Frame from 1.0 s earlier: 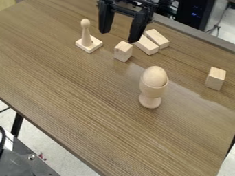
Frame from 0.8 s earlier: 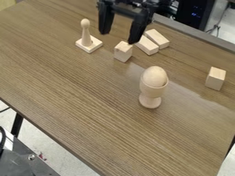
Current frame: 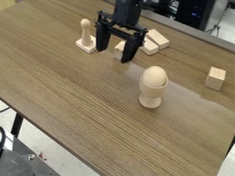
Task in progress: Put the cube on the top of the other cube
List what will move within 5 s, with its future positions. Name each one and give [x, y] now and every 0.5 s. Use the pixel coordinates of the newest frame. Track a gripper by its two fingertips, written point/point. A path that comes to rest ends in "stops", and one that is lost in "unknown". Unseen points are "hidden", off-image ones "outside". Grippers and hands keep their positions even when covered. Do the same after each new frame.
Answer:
wooden cube: [123, 51] [123, 51] [123, 51] [123, 51] [123, 51] [123, 51] [123, 51] [124, 52] [134, 43] [157, 44] [181, 60]
black robot gripper: [101, 50]/[124, 62] [96, 48]/[119, 59] [94, 48]/[117, 58] [98, 50]/[120, 60] [101, 48]/[123, 58] [106, 44]/[128, 54] [110, 48]/[127, 56] [113, 50]/[127, 56] [122, 40]/[137, 47] [145, 41]/[162, 48] [170, 58]/[188, 65]

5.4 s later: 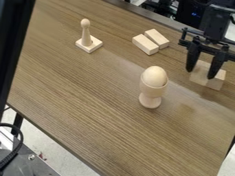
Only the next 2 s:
wooden cube: [201, 73] [214, 71] [218, 70] [221, 68] [223, 67]
black robot gripper: [189, 71]/[210, 79] [202, 71]/[224, 77] [207, 70]/[228, 76] [211, 68]/[232, 74] [213, 67]/[234, 72]

